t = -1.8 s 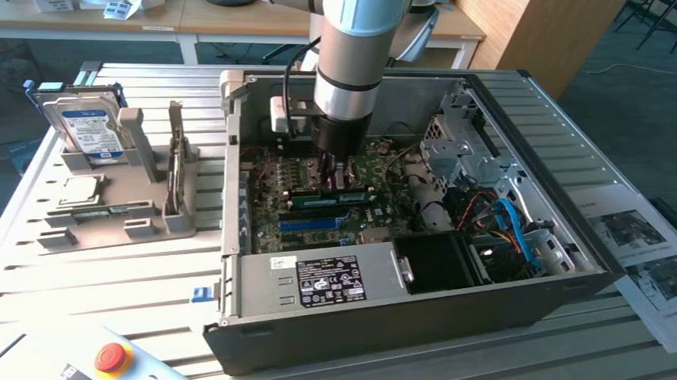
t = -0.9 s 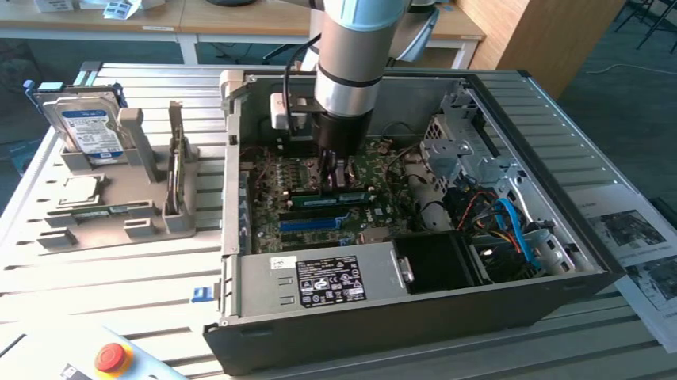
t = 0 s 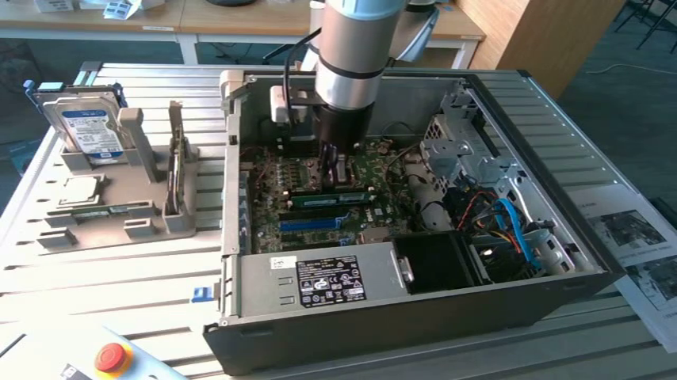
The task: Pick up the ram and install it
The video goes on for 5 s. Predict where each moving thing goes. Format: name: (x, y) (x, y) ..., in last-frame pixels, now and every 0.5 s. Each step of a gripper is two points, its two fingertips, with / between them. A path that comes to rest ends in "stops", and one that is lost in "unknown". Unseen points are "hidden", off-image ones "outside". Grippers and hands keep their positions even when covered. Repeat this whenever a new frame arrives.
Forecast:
gripper: (325, 191)/(325, 192) (325, 189)/(325, 189) (326, 186)/(326, 186) (326, 182)/(326, 183) (327, 179)/(327, 179) (327, 175)/(327, 176) (327, 173)/(327, 173) stops

